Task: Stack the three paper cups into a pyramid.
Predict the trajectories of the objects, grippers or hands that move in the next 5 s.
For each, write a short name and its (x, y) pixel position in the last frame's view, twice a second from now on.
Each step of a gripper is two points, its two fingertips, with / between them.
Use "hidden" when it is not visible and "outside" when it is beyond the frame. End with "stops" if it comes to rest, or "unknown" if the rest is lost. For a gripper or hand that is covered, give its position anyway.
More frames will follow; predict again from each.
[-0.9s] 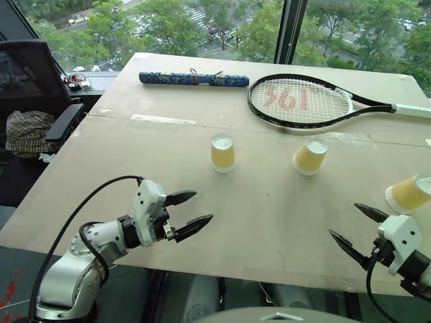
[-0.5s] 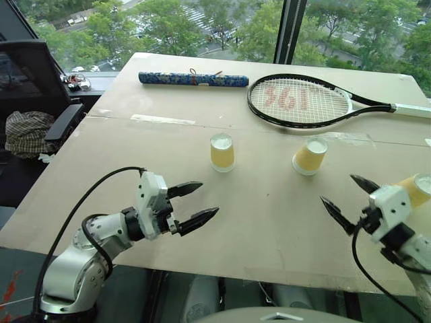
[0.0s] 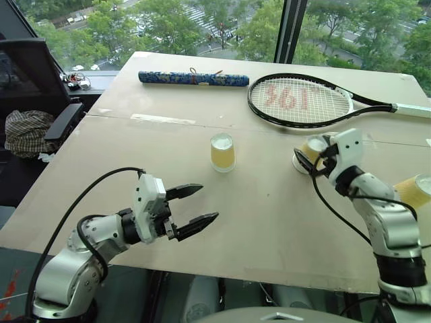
yellow paper cup: (310, 155) (309, 152) (312, 152) (315, 151) (303, 164) (288, 176) stops
yellow paper cup: (222, 153) (222, 153) (222, 153) (222, 153) (222, 153) (222, 153) (228, 153) (226, 153) (247, 165) (252, 168) (256, 172)
yellow paper cup: (411, 194) (411, 194) (411, 194) (411, 194) (411, 194) (411, 194) (418, 200) stops
left gripper: (203, 186)/(219, 213) (201, 188)/(217, 217) (200, 185)/(216, 215) (199, 183)/(215, 212) (188, 178)/(206, 204) (177, 170)/(196, 192) (193, 144)/(210, 164) (232, 143)/(240, 155) (251, 153)/(260, 169) (253, 151)/(262, 170) (255, 148)/(264, 172)
right gripper: (294, 149)/(322, 135) (303, 139)/(310, 134) (303, 142)/(318, 135) (303, 145)/(326, 137) (291, 165)/(313, 154) (277, 180)/(298, 168) (293, 205)/(310, 174) (302, 217)/(325, 186) (306, 216)/(333, 186) (327, 209)/(358, 184) (347, 202)/(384, 181)

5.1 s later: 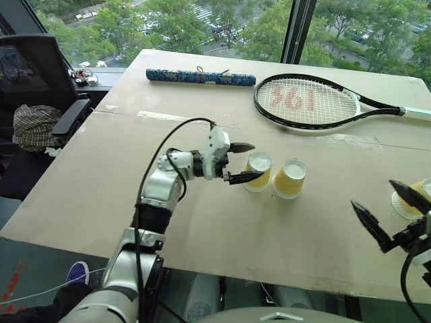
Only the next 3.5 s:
yellow paper cup: (417, 199) (416, 197) (408, 189) (361, 157) (286, 145) (280, 151) stops
left gripper: (255, 147)/(265, 172) (257, 157)/(261, 192) (260, 168)/(266, 207) (234, 163)/(249, 196) (187, 190)/(205, 217) (187, 185)/(206, 211) (189, 184)/(209, 205) (176, 201)/(197, 217)
right gripper: (351, 201)/(389, 180) (399, 189)/(430, 178) (400, 177)/(423, 171) (356, 149)/(377, 139) (278, 143)/(292, 124) (273, 149)/(287, 128) (290, 158)/(304, 124) (333, 208)/(349, 180)

